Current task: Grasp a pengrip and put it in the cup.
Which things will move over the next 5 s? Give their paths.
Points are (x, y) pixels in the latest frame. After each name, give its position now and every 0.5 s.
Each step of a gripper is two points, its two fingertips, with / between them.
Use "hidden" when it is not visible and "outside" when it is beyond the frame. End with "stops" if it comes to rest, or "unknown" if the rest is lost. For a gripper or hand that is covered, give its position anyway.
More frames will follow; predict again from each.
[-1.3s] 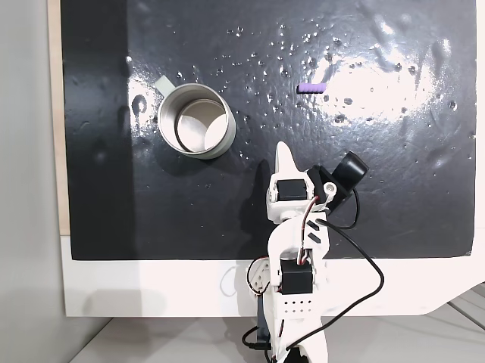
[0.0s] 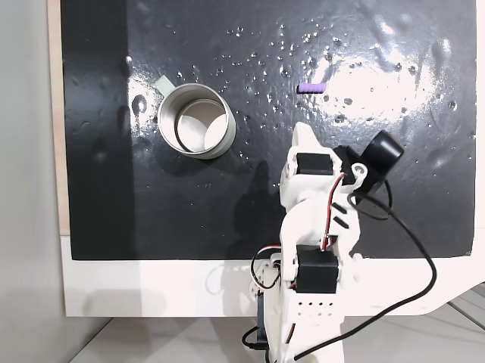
purple pen grip: (311, 88) hidden hidden hidden hidden hidden (316, 101) (319, 97) hidden hidden hidden
gripper: (303, 124)/(303, 124) (305, 102)/(310, 82) (303, 99)/(312, 56) (306, 110)/(312, 74) (309, 110)/(315, 78) (311, 107)/(314, 86) (314, 106)/(314, 104) (316, 98)/(316, 97) (340, 97)/(341, 96) (248, 99)/(248, 98) (210, 107)/(209, 105)

